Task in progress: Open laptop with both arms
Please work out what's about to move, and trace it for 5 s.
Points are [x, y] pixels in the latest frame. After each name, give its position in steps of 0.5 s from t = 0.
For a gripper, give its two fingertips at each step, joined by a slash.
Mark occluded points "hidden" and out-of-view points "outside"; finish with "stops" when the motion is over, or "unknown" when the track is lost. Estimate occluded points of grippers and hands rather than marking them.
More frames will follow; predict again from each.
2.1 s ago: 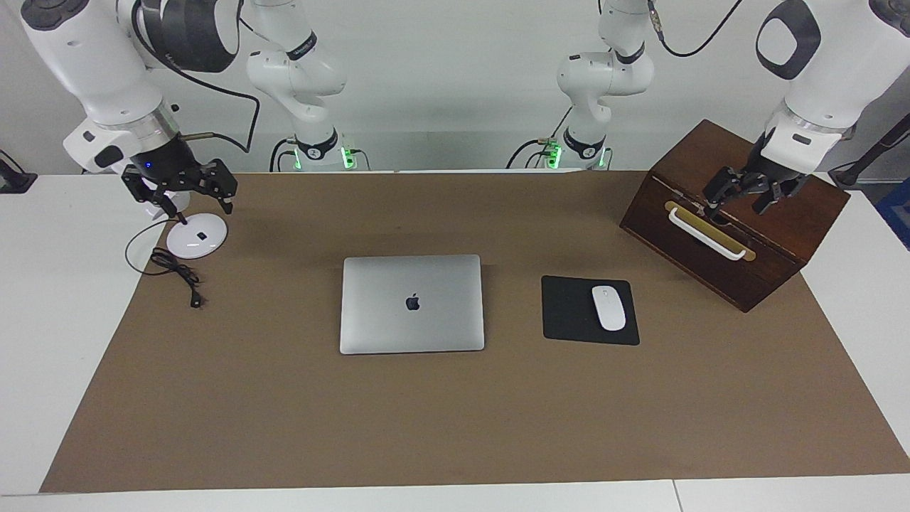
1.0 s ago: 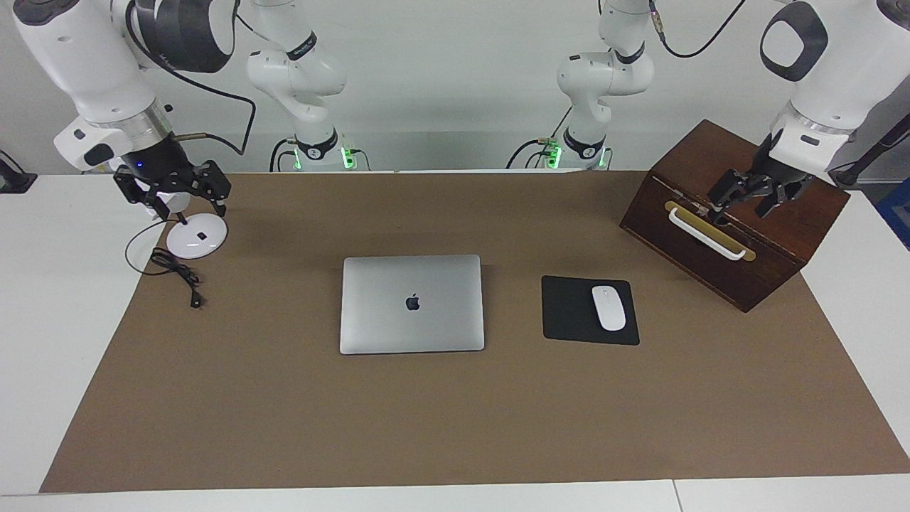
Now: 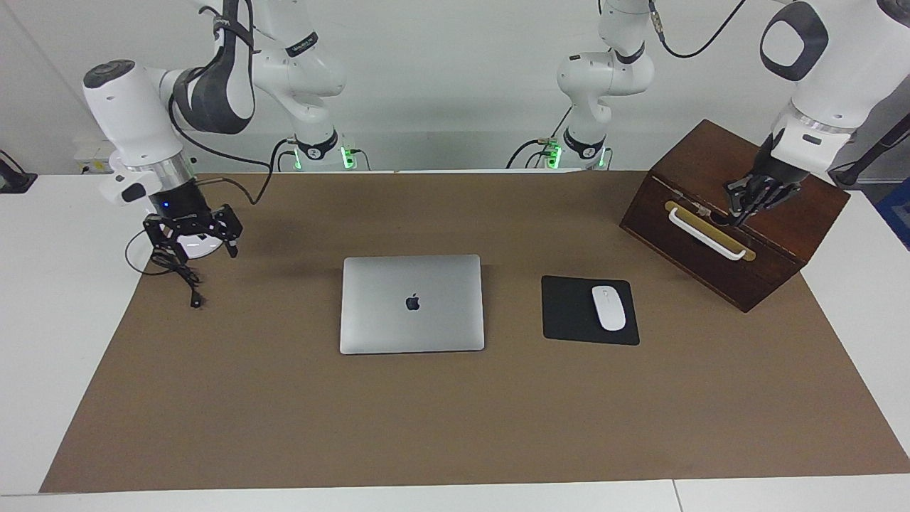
robot's left gripper: [729, 222]/[739, 221] [722, 239]/[723, 239] [674, 255]/[675, 255] [621, 258]/[621, 258] [571, 259]/[571, 259] [540, 252]/[540, 253] [513, 251]/[513, 251] [509, 250]/[509, 250] [494, 252]/[494, 253] [483, 258]/[483, 258] [474, 268]/[475, 268]
robot's right gripper: [185, 259]/[231, 254] [235, 276]/[274, 271] [274, 272]/[309, 269] [313, 265]/[341, 267] [350, 260]/[372, 266] [371, 261]/[395, 267] [367, 258]/[391, 263] [365, 254]/[389, 258] [363, 250]/[387, 254] [364, 246]/[389, 249] [361, 244]/[384, 247]

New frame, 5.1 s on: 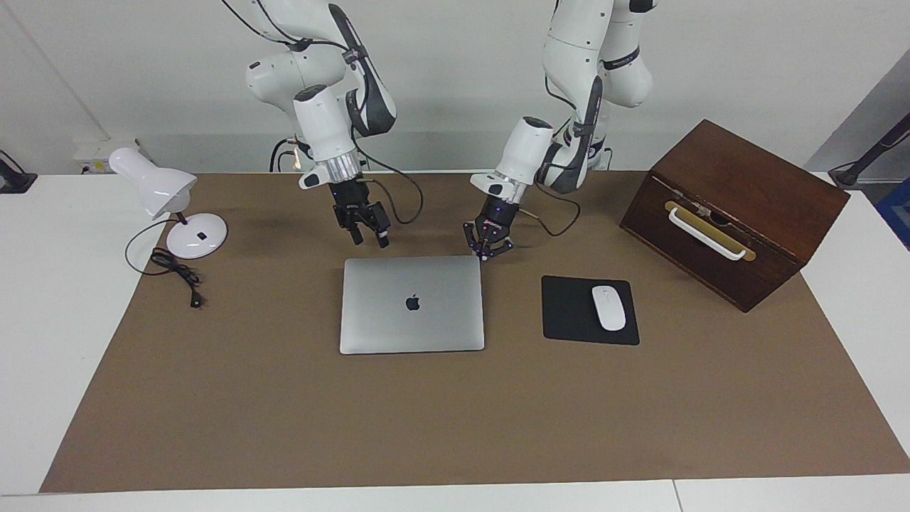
robot's right gripper: [361, 244]/[384, 247] [360, 244]/[384, 247] [361, 245]/[385, 248] [364, 249]/[388, 253] [368, 257]/[392, 260] [369, 260]/[394, 264] [377, 258]/[403, 261] [384, 254]/[409, 256] [377, 256]/[402, 259] [376, 263]/[402, 266] [376, 270]/[402, 274]

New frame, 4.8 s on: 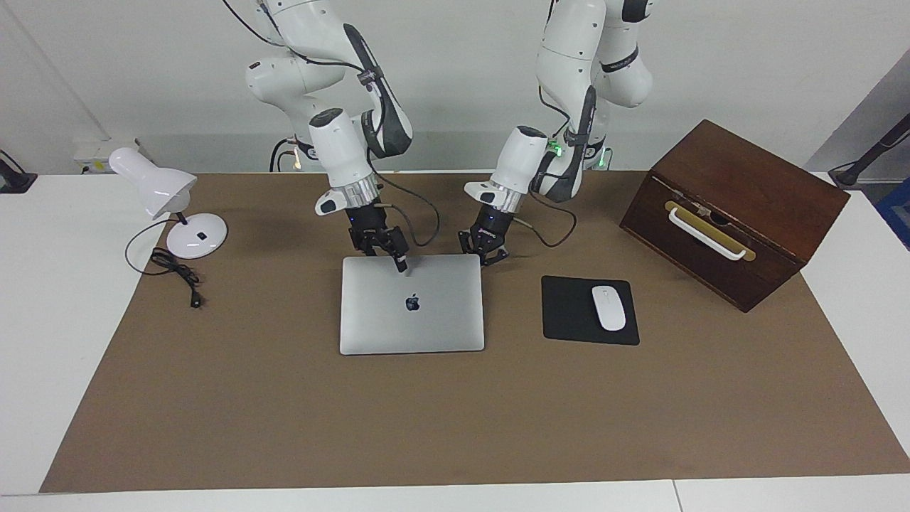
robot's right gripper: [377, 266]/[402, 270] [378, 271]/[405, 275] [386, 273]/[413, 277] [389, 278]/[417, 281] [387, 283]/[417, 286] [366, 298]/[399, 302] [350, 305]/[389, 308] [336, 310]/[378, 311] [327, 315]/[370, 314] [320, 319]/[363, 319] [280, 312]/[327, 310]

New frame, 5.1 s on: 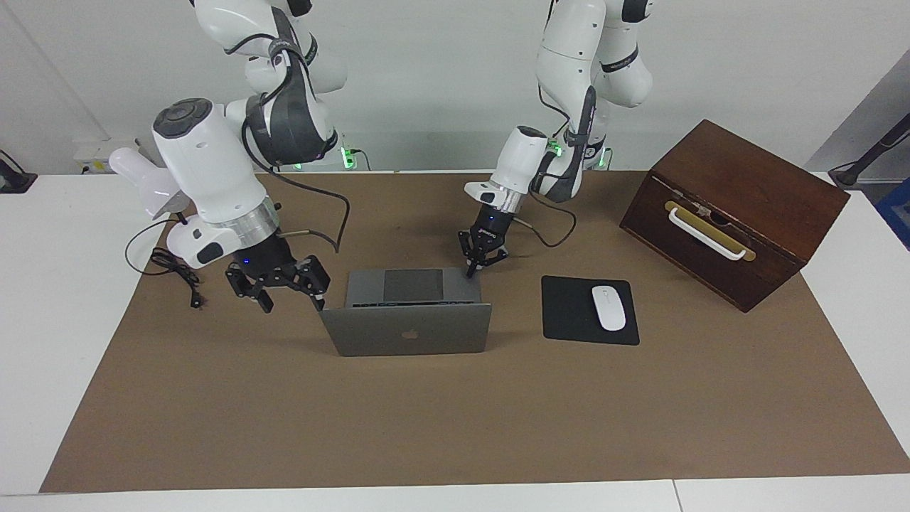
robot's left gripper: [469, 278]/[469, 278] [468, 282]/[468, 282] [465, 278]/[465, 278] [486, 262]/[486, 263] [508, 246]/[525, 250] [534, 221]/[576, 226] [570, 200]/[612, 204] [656, 189]/[699, 188] [698, 185]/[742, 183] [716, 172]/[760, 168] [705, 196]/[749, 191]
robot's right gripper: [273, 309]/[320, 307] [217, 277]/[270, 273] [145, 253]/[202, 245] [150, 242]/[204, 239] [160, 240]/[212, 238] [167, 237]/[216, 240] [175, 236]/[225, 238] [194, 235]/[246, 235] stops

